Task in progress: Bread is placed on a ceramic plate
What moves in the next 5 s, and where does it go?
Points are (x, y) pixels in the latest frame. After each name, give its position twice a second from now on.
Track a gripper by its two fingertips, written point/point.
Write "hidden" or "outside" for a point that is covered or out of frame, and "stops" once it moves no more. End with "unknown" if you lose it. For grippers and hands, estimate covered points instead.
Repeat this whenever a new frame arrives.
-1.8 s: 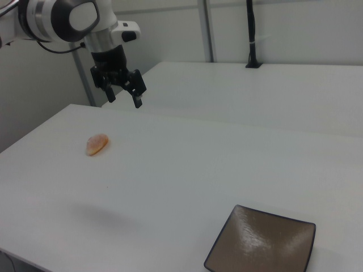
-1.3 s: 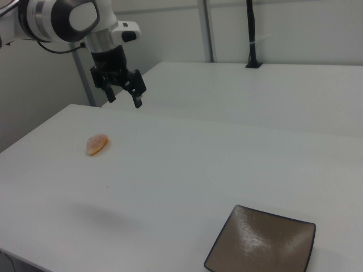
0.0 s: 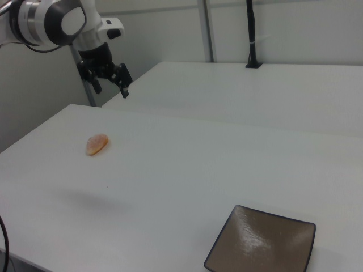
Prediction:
oval bread: (97, 144) (97, 144) (97, 144) (97, 144) (97, 144) (97, 144) (97, 144) (97, 144) (97, 139) (95, 111) (97, 99)
gripper: (126, 97)/(101, 93) (119, 87)/(96, 82) (102, 94)/(83, 87) (104, 113)/(87, 106) (101, 128)/(84, 121) (103, 137)/(86, 131) (104, 142)/(87, 138) (104, 145)/(92, 143) (101, 140)/(96, 139) (98, 112)/(93, 110) (99, 97)/(93, 95)

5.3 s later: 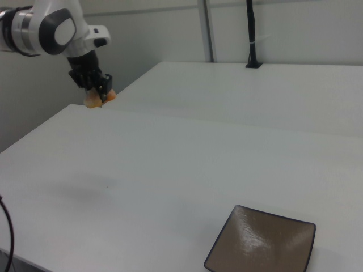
oval bread: (99, 97) (146, 123) (192, 149) (230, 190) (248, 226) (254, 245) stops
gripper: (105, 100)/(97, 99) (136, 114)/(125, 113) (192, 144)/(180, 142) (242, 197)/(230, 195) (260, 232)/(246, 228) (269, 247)/(243, 241) (268, 229)/(232, 220) (226, 146)/(190, 138) (163, 105)/(133, 96) (128, 104)/(102, 96) (133, 111)/(107, 107)

